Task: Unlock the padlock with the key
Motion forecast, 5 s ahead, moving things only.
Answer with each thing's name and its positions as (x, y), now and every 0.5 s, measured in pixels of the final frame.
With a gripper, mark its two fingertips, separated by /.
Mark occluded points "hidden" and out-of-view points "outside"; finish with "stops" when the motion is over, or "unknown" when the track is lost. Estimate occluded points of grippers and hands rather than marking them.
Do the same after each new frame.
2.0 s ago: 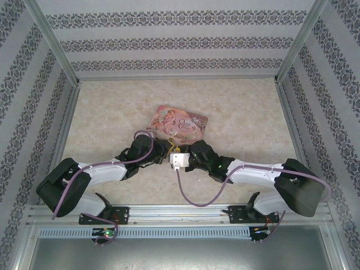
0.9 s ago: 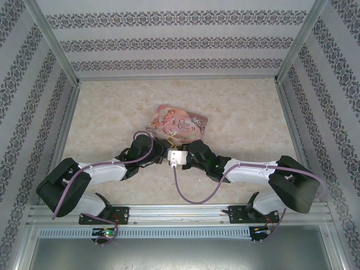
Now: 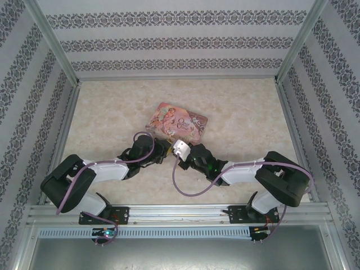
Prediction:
pink illustrated tin box: (177, 124) (177, 125) (177, 125) (181, 128) (184, 127) (186, 126) stops
small blue padlock: (172, 145) (173, 147) (174, 148) (178, 147) (189, 146) (192, 146) (192, 146) (191, 146) (189, 146) stops
small metal key: hidden (175, 151) (176, 152) (182, 151) (192, 150) (195, 151) (195, 151) (193, 151) (188, 150) (184, 150) (183, 150)
robot's left gripper: (172, 146)/(172, 145) (173, 148)/(173, 148) (170, 149)/(173, 144) (154, 140)/(161, 134) (145, 134)/(155, 129) (144, 134)/(154, 130) (144, 134)/(154, 130) (144, 134)/(153, 130) (142, 134)/(152, 129) stops
robot's right gripper: (174, 149)/(174, 149) (175, 152)/(175, 152) (176, 152)/(176, 152) (182, 152)/(182, 152) (193, 151)/(193, 151) (197, 149)/(197, 149) (196, 152)/(196, 152) (195, 153)/(195, 153) (195, 152)/(197, 153) (196, 147)/(202, 149) (196, 145)/(208, 147)

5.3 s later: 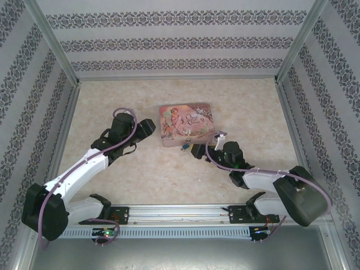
robot's left gripper: (142, 131)/(153, 125) (147, 126)/(157, 120) (154, 127)/(163, 122) (157, 132)/(165, 127) (161, 133)/(167, 129) (163, 133)/(169, 130) stops
robot's right gripper: (192, 145)/(204, 146) (188, 145)/(199, 147) (186, 142)/(195, 144) (184, 140)/(192, 141) (184, 139)/(191, 141) (187, 141)/(194, 143) (186, 139)/(192, 140) (187, 139)/(191, 140) (187, 140)/(191, 141) (188, 142)/(191, 142) (191, 142)/(191, 142)

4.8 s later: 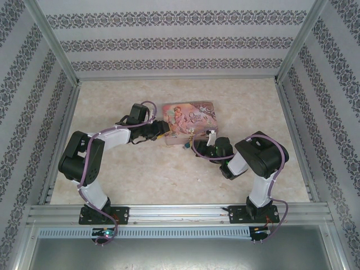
pink illustrated tin box: (190, 123) (190, 124) (189, 125) (187, 125) (183, 124) (179, 123) stops
small blue padlock: (188, 144) (190, 145) (194, 146) (196, 144) (195, 141) (196, 136) (202, 134) (207, 135) (211, 145) (211, 155) (210, 163)
small metal key: (184, 148) (186, 149) (190, 151) (193, 150) (192, 146) (193, 140) (199, 139) (204, 141) (208, 151) (209, 162) (208, 170)
robot's left gripper: (165, 134)/(170, 131) (166, 137)/(170, 134) (168, 142)/(172, 139) (168, 144)/(173, 140) (168, 144)/(172, 141) (167, 145)/(172, 141) (164, 146)/(170, 141) (152, 135)/(161, 131) (136, 134)/(148, 130) (117, 132)/(135, 130) (116, 131)/(136, 133)
robot's right gripper: (191, 142)/(191, 142) (193, 143)/(193, 143) (197, 144)/(197, 144) (200, 141)/(200, 141) (199, 138)/(199, 138) (200, 132)/(200, 132) (206, 132)/(206, 132) (211, 132)/(211, 132) (214, 142)/(214, 142) (214, 153)/(214, 153) (213, 162)/(213, 162)

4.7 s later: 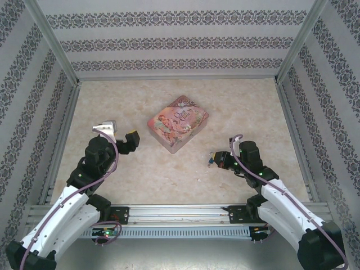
small blue padlock: (211, 159) (210, 167) (209, 170) (208, 174) stops
small metal key: (209, 165) (208, 173) (207, 177) (207, 180) stops
robot's left gripper: (115, 131)/(135, 131) (116, 131)/(137, 134) (117, 134)/(138, 141) (118, 133)/(138, 141) (118, 134)/(138, 144) stops
robot's right gripper: (214, 156)/(214, 156) (211, 164)/(211, 164) (210, 169)/(210, 169) (208, 171)/(208, 171) (206, 171)/(206, 171) (206, 171)/(206, 171) (205, 170)/(206, 170) (204, 165)/(212, 166) (217, 138)/(231, 141) (230, 124)/(249, 126) (227, 123)/(246, 124)

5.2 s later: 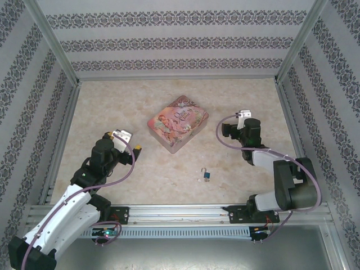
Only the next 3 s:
robot's left gripper: (117, 135)/(137, 145) (111, 135)/(132, 142) (99, 137)/(120, 139) (101, 131)/(121, 132) (103, 126)/(123, 127) (105, 124)/(124, 124) (105, 124)/(124, 124)

